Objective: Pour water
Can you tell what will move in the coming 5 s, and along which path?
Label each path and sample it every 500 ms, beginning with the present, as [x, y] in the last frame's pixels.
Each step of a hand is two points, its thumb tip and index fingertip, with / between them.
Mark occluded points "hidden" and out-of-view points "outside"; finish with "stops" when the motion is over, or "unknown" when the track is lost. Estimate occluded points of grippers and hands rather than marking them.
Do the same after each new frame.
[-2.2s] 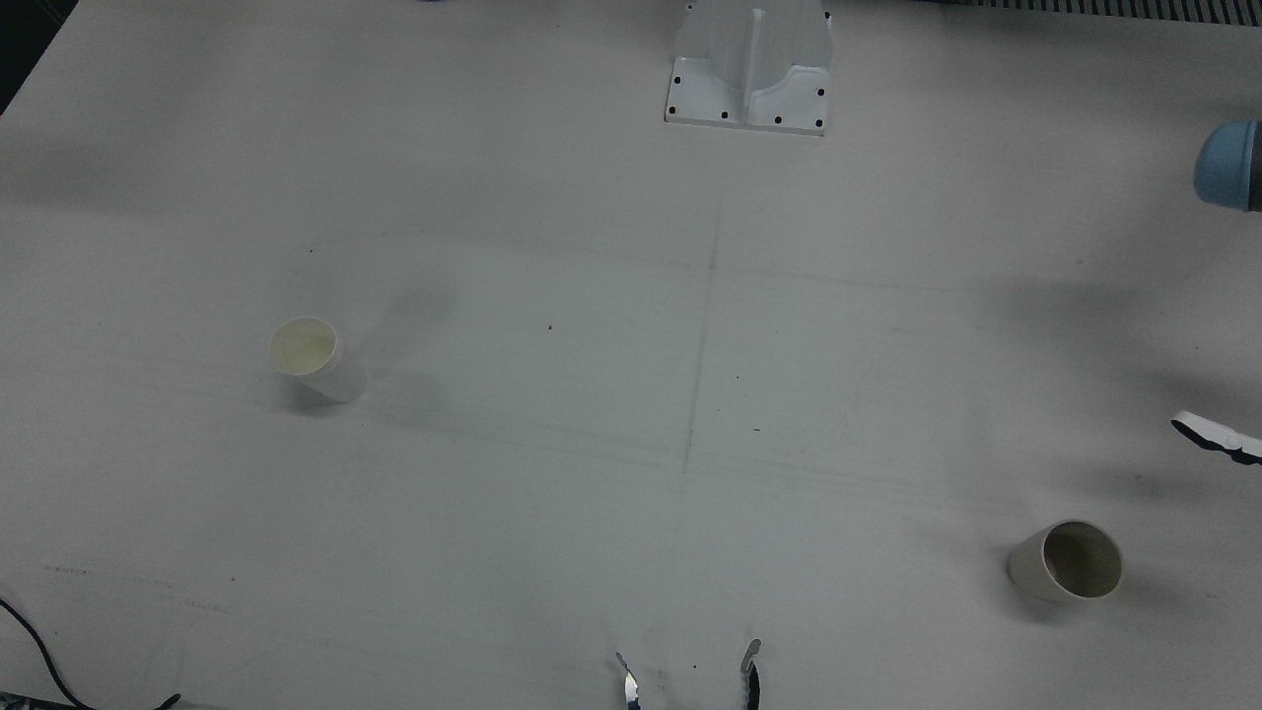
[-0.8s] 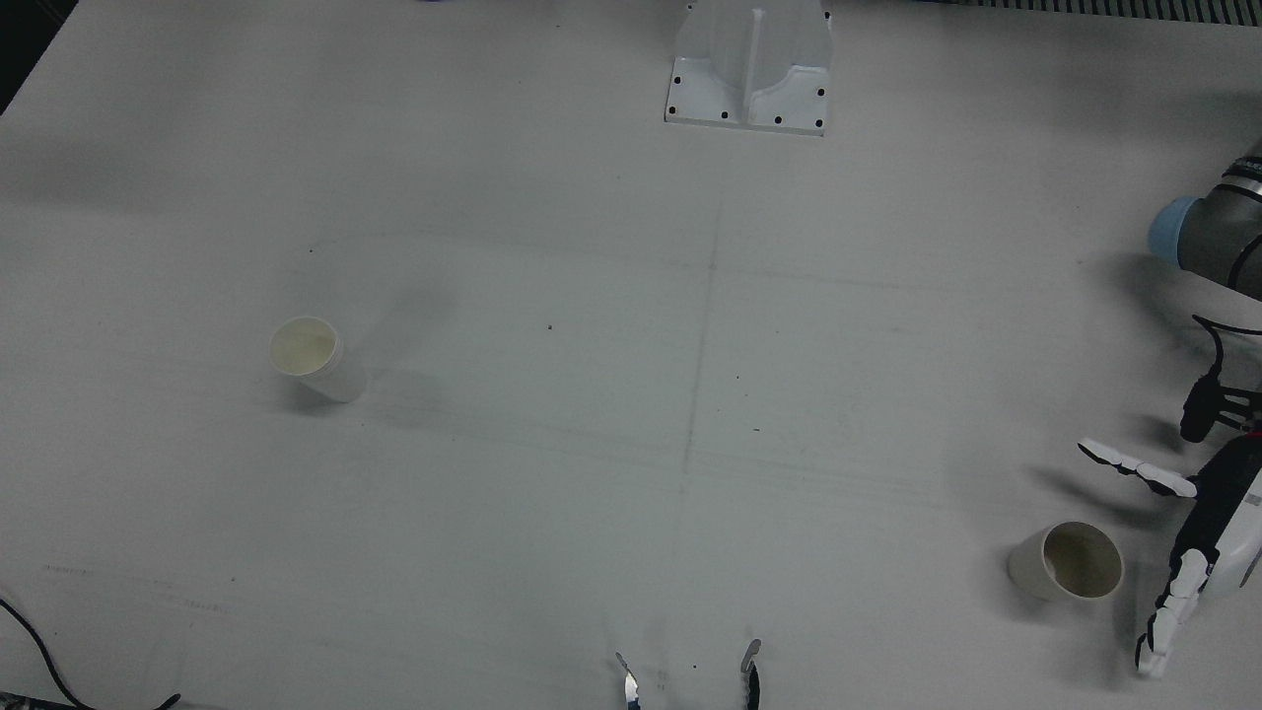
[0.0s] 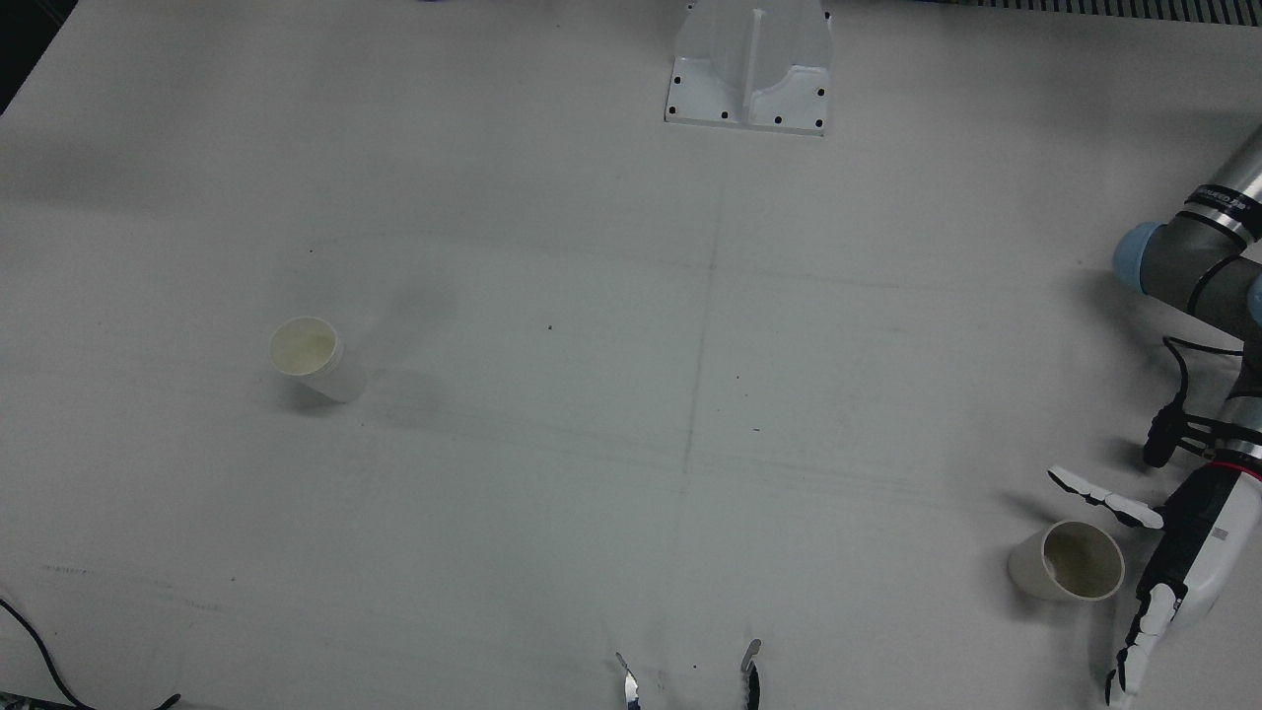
beige cup: [1065, 562] [1065, 562] [1064, 562] [1063, 562] [1064, 561] [1072, 555] [1089, 554] [1142, 573] [1157, 561] [1163, 543] [1163, 524]
right robot hand: [1049, 471]/[1124, 688] [1027, 476]/[1088, 674] [1023, 478]/[1066, 652] [1019, 481]/[1043, 629] [1016, 486]/[1028, 608] [1018, 502]/[1041, 594] [1028, 520]/[1061, 587] [1072, 548]/[1111, 613] [1085, 540]/[1123, 601] [1089, 524]/[1128, 582] [1084, 503]/[1126, 563]

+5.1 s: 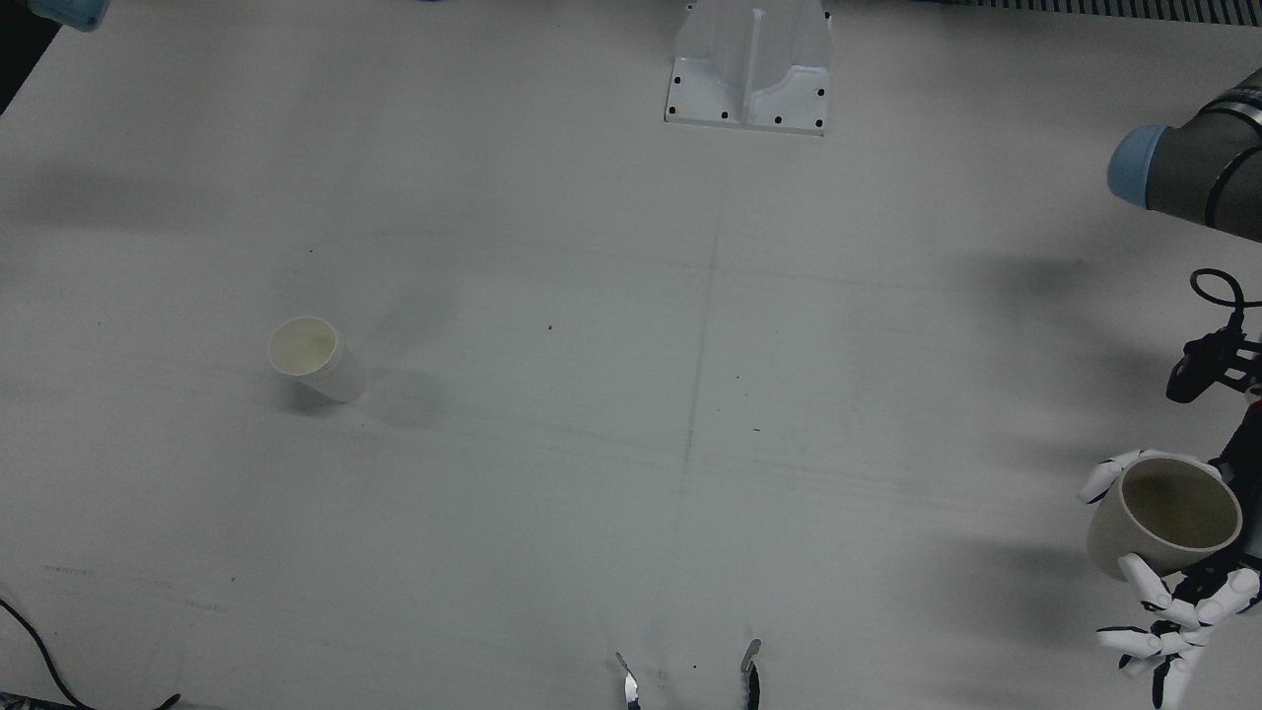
beige cup: [1163, 519] [1165, 514] [1166, 508] [1167, 505] [1167, 505] [1181, 510] [1196, 514] [1212, 516] [1224, 511] [1226, 503] [1228, 495]
left robot hand: outside outside outside outside outside outside [49, 268]/[0, 391] [83, 274]/[0, 399] [145, 273]/[19, 403] [206, 255]/[65, 389] [267, 238]/[112, 375]
right robot hand: [1083, 497]/[1126, 558] [1088, 487]/[1127, 555] [1093, 478]/[1127, 552] [1096, 471]/[1127, 550] [1096, 471]/[1126, 550] [1110, 476]/[1142, 556] [1123, 481]/[1158, 561] [1140, 483]/[1177, 564] [1154, 480]/[1193, 561] [1161, 471]/[1197, 553] [1167, 462]/[1201, 545]

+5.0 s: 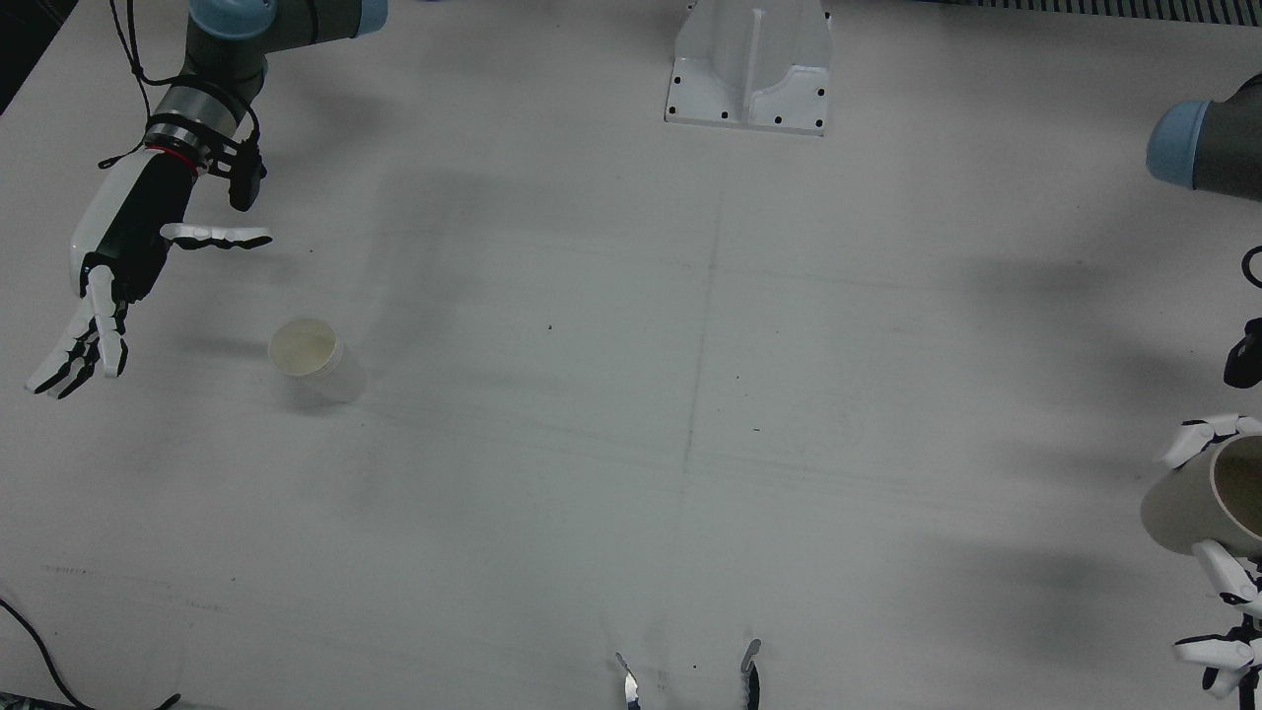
beige cup: [1228, 495] [1234, 492] [1239, 490] [1245, 487] [1254, 487] stops
left robot hand: [270, 237]/[114, 375] [288, 248]/[145, 384] [305, 258]/[175, 394] [322, 269]/[203, 404] [327, 278]/[207, 416] [338, 284]/[225, 418] [349, 290]/[243, 420] [360, 296]/[262, 422] [369, 303]/[281, 423] [379, 310]/[301, 424] [383, 317]/[322, 393]
right robot hand: [1167, 461]/[1201, 544] [1175, 459]/[1208, 542] [1182, 456]/[1216, 539] [1190, 454]/[1224, 536] [1205, 454]/[1238, 533] [1206, 453]/[1240, 532] stops

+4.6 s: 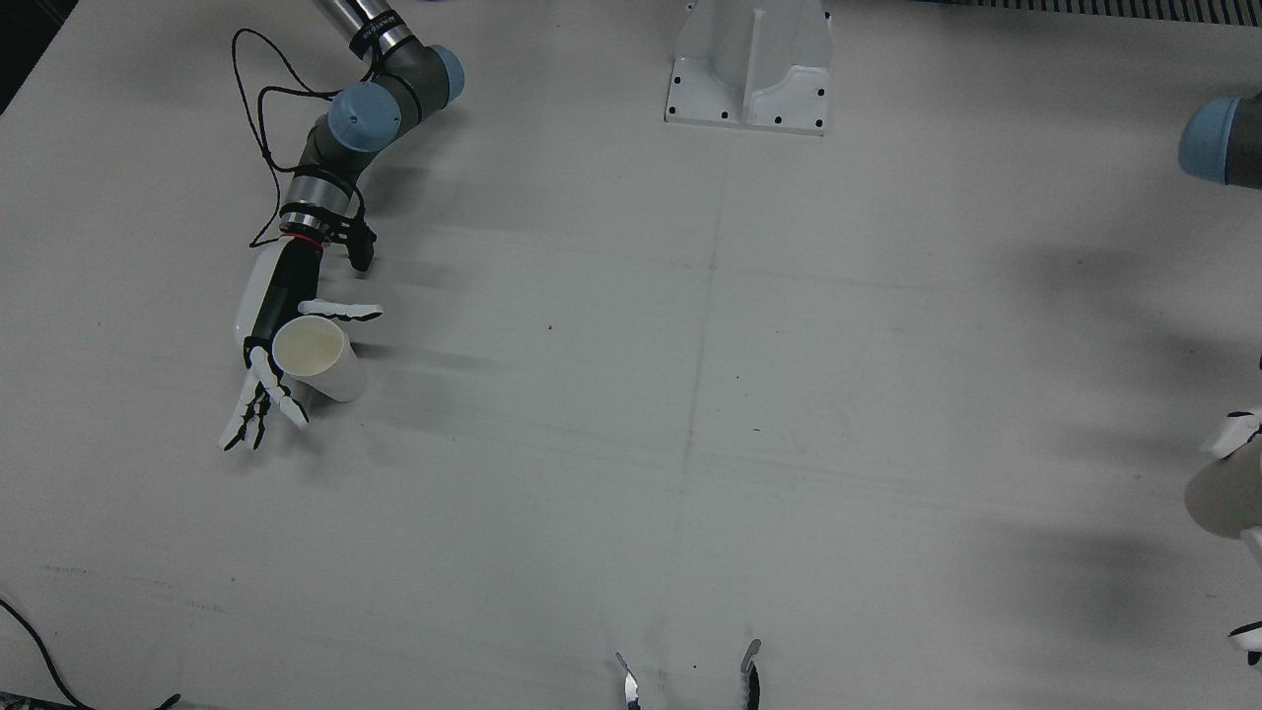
white paper cup stack: [319, 357] [321, 351] [304, 343] [242, 342] [150, 347] [195, 261] [243, 172] [313, 124] [437, 171] [376, 236] [249, 308]
beige cup: [1260, 489] [1260, 489] [1257, 487] [1131, 450] [906, 386] [785, 333] [667, 280] [583, 241] [582, 236] [732, 320] [937, 436]
left robot hand: [381, 312]/[304, 424] [384, 317]/[326, 387] [361, 329]/[311, 375] [298, 340]/[246, 382] [213, 349]/[156, 394] [244, 269]/[208, 314] [278, 187]/[263, 231] [337, 141]/[342, 187] [454, 178]/[475, 231] [403, 244]/[409, 294] [290, 322]/[271, 363]
right robot hand: [1213, 454]/[1248, 532] [1213, 454]/[1248, 532] [1207, 450]/[1241, 529] [1081, 414]/[1101, 490] [858, 352]/[851, 421] [771, 298]/[734, 364] [686, 243]/[620, 306] [627, 203]/[540, 264] [627, 197]/[539, 258] [749, 282]/[690, 347] [914, 401]/[897, 471]

